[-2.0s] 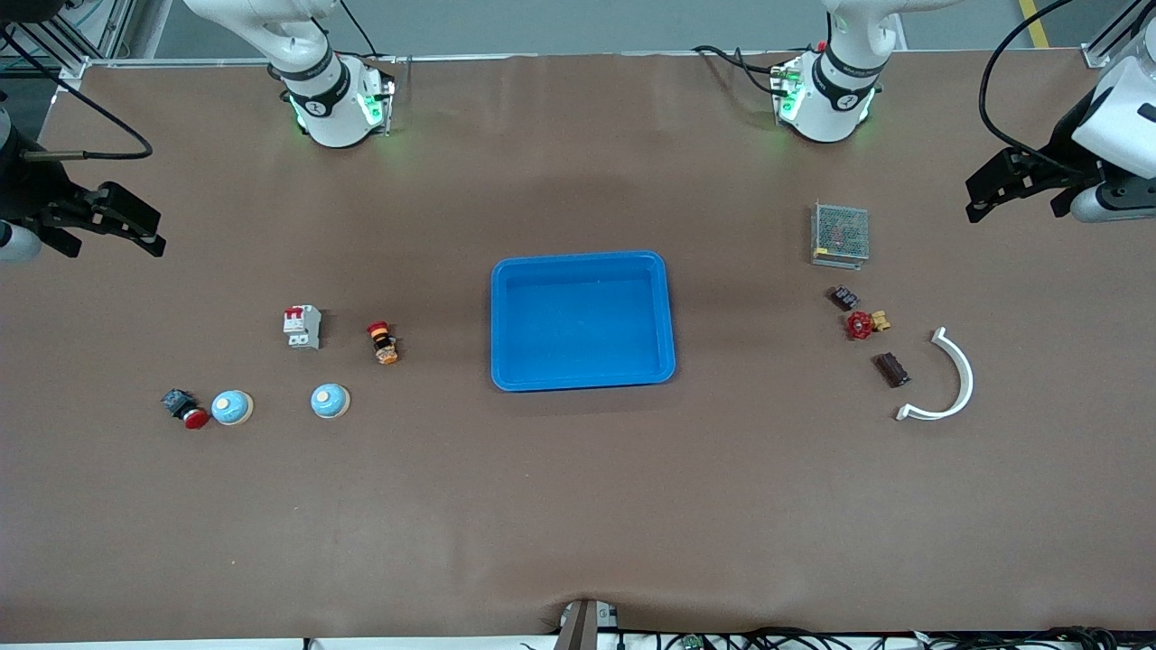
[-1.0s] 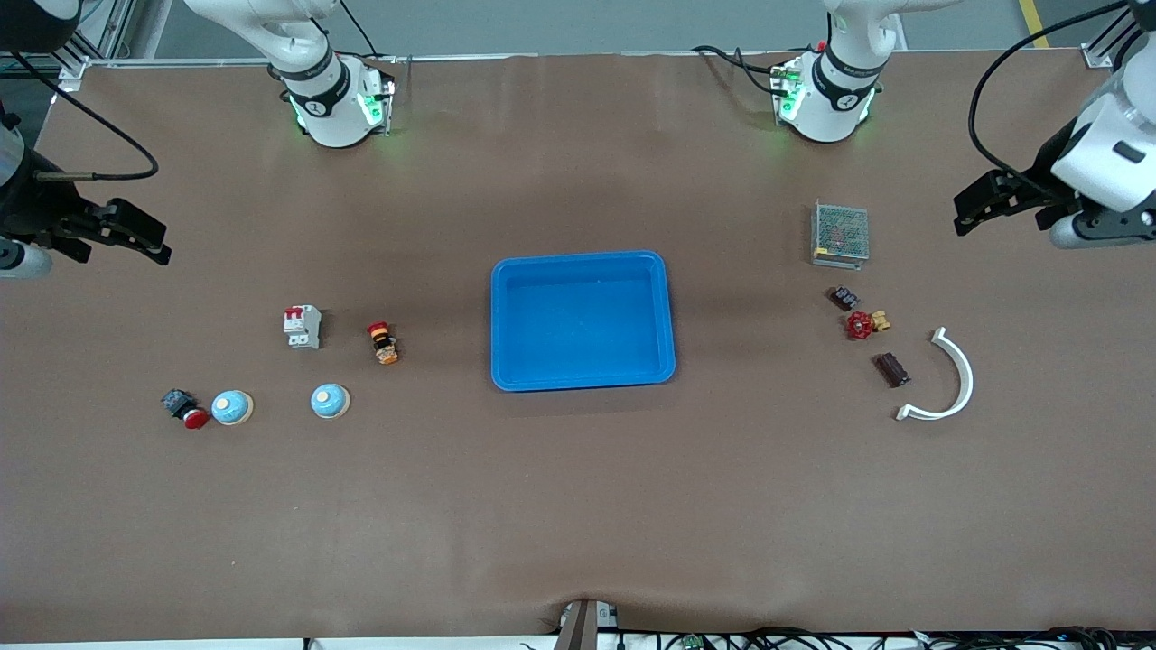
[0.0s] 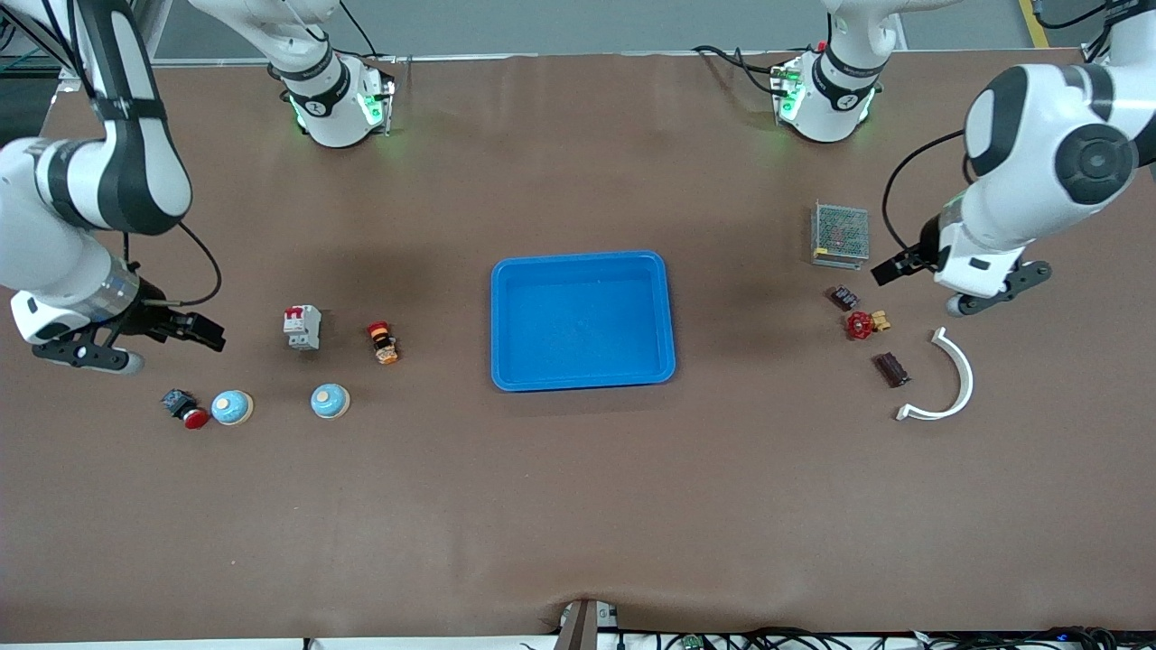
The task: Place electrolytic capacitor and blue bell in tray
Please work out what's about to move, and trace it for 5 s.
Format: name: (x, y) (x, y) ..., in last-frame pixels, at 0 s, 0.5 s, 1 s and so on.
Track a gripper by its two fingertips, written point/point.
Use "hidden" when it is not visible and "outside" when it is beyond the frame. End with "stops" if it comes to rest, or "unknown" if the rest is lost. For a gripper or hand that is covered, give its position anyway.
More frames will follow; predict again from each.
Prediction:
blue bell: (231, 408) (231, 408) (231, 408) (231, 408) (231, 408) (231, 408) (231, 408) (231, 407) (227, 393) (272, 384) (375, 375)
small black electrolytic capacitor: (844, 296) (844, 296) (844, 296) (844, 296) (844, 296) (842, 297) (813, 310) (725, 319) (660, 314) (620, 306) (623, 303)
robot's left gripper: (881, 278)/(930, 255) (850, 288)/(883, 267) (841, 302)/(867, 281) (837, 309)/(857, 291) (831, 306)/(851, 288) (833, 303)/(844, 292) (803, 316)/(812, 305) (716, 325)/(724, 311) (643, 319)/(651, 306) (616, 307)/(624, 294) (618, 306)/(627, 293)
robot's right gripper: (167, 337)/(219, 345) (178, 362)/(226, 372) (184, 379)/(231, 389) (190, 390)/(236, 400) (195, 401)/(240, 410) (203, 403)/(247, 412) (207, 405)/(251, 414) (216, 408)/(247, 414) (205, 390)/(237, 397) (254, 385)/(285, 399) (354, 370)/(382, 391)

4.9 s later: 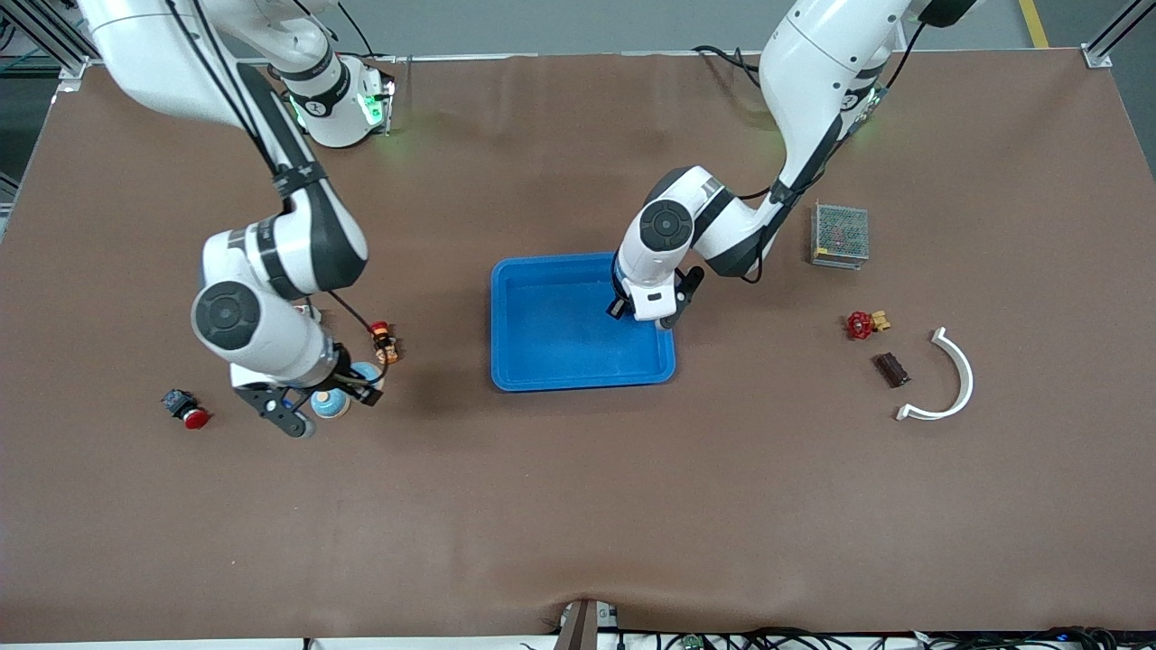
blue bell: (363, 379) (443, 352) (490, 332) (522, 310) (534, 292) (533, 299) stops
dark brown electrolytic capacitor: (890, 368) (890, 368) (890, 368) (890, 368) hidden hidden (890, 368) (890, 368) (890, 368) (876, 384) (829, 385)
robot's left gripper: (618, 306)/(626, 293) (610, 324)/(630, 292) (658, 351)/(685, 308) (754, 388)/(778, 343) (856, 389)/(889, 353) (888, 389)/(919, 356) (886, 384)/(917, 353) (885, 379)/(906, 358) (888, 378)/(899, 368) (873, 389)/(883, 378) (826, 389)/(835, 377)
robot's right gripper: (344, 373)/(372, 394) (431, 340)/(455, 365) (478, 313)/(500, 340) (516, 296)/(534, 322) (528, 272)/(545, 296) (529, 278)/(544, 302) (523, 292)/(538, 316) (520, 293)/(542, 327) (507, 279)/(532, 318) (443, 317)/(481, 349) (315, 372)/(364, 390)

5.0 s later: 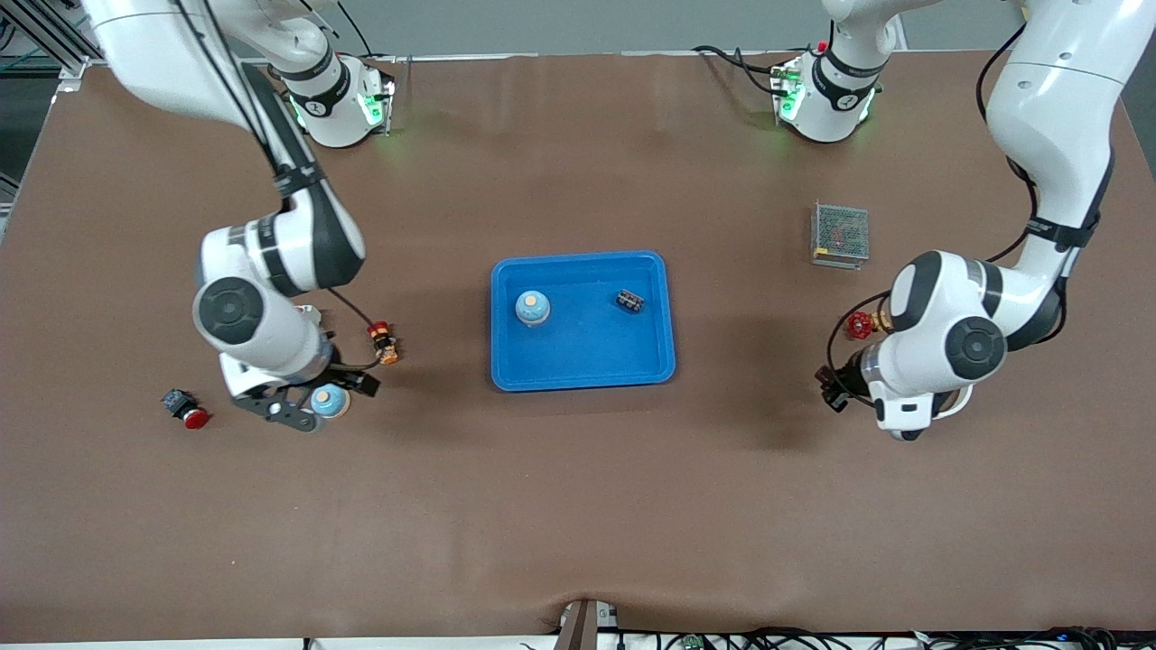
blue bell: (329, 401) (329, 401) (329, 401) (329, 401) (329, 401) (329, 401) (329, 401) (330, 394) (352, 387) (425, 373) (494, 359)
dark brown electrolytic capacitor: (829, 385) (757, 377) (682, 364) (654, 354) (627, 345) stops
robot's left gripper: (826, 389)/(835, 377) (754, 380)/(761, 367) (678, 367)/(685, 353) (629, 352)/(636, 339) (623, 348)/(629, 335) (623, 346)/(630, 333) (625, 351)/(635, 331) (613, 368)/(633, 327) (625, 374)/(647, 331) (667, 374)/(696, 330) (736, 370)/(775, 329)
robot's right gripper: (315, 372)/(364, 390) (270, 391)/(320, 405) (273, 410)/(321, 422) (288, 407)/(334, 416) (292, 405)/(338, 413) (299, 401)/(344, 409) (311, 404)/(341, 410) (313, 396)/(343, 404) (336, 384)/(361, 402) (411, 368)/(425, 398) (489, 344)/(497, 378)

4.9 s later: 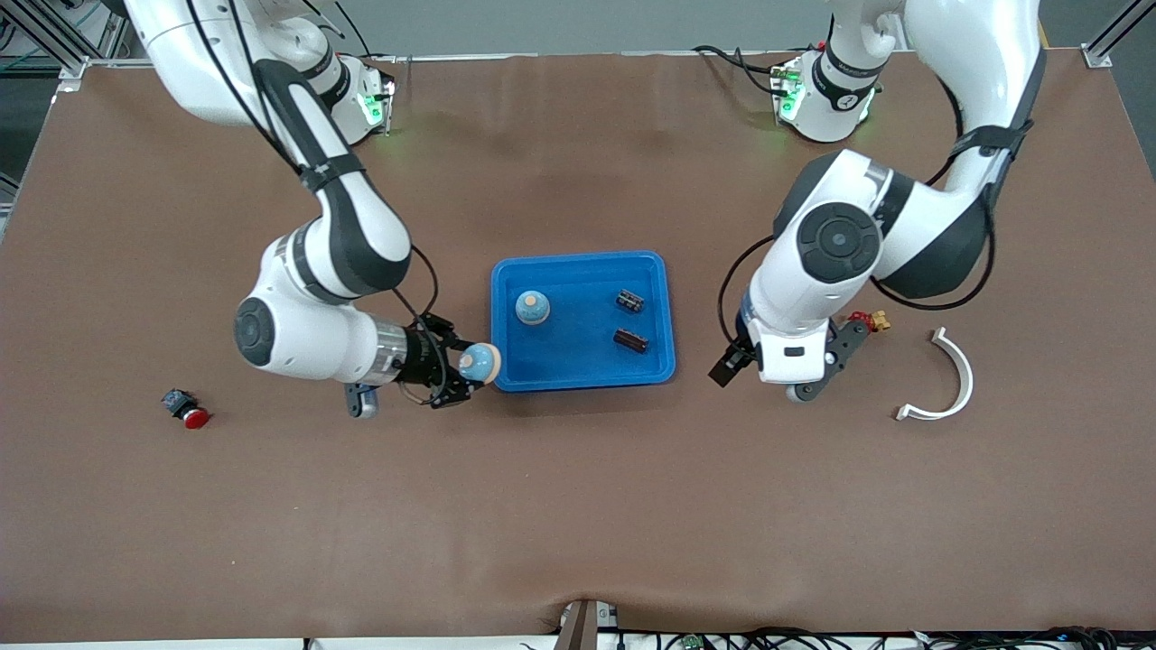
blue bell: (479, 363) (534, 347) (552, 337) (545, 342) (539, 346) stops
robot's left gripper: (723, 373)/(760, 330) (765, 364)/(810, 326) (835, 341)/(890, 308) (896, 330)/(959, 305) (927, 323)/(992, 299) (950, 288)/(1021, 270) (983, 245)/(1058, 239) (973, 212)/(1051, 210) (963, 221)/(1037, 221) (955, 226)/(1030, 226) (942, 237)/(1015, 239)
robot's right gripper: (471, 348)/(480, 383) (532, 334)/(541, 366) (540, 323)/(551, 353) (533, 330)/(544, 359) (527, 334)/(539, 362) (524, 336)/(537, 364) (523, 336)/(536, 367) (527, 334)/(544, 375) (501, 344)/(522, 388) (374, 388)/(412, 421) (290, 409)/(339, 425)

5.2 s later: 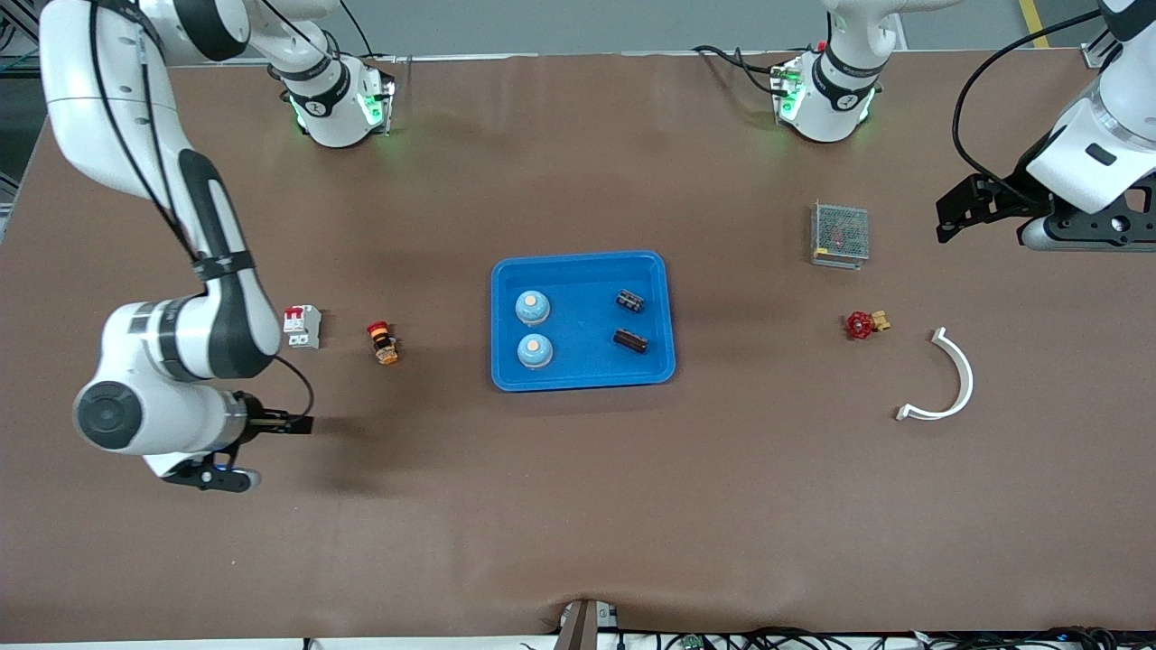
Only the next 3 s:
robot's left gripper: (942, 238)/(1015, 239) (943, 237)/(1016, 239) (949, 232)/(1023, 233) (951, 229)/(1025, 230) (953, 220)/(1027, 221) (953, 210)/(1028, 210) (965, 202)/(1042, 202)
robot's right gripper: (255, 416)/(306, 423) (185, 419)/(236, 418) (124, 382)/(183, 379) (37, 326)/(114, 320) (21, 284)/(102, 279) (2, 238)/(88, 235) (16, 249)/(103, 244)

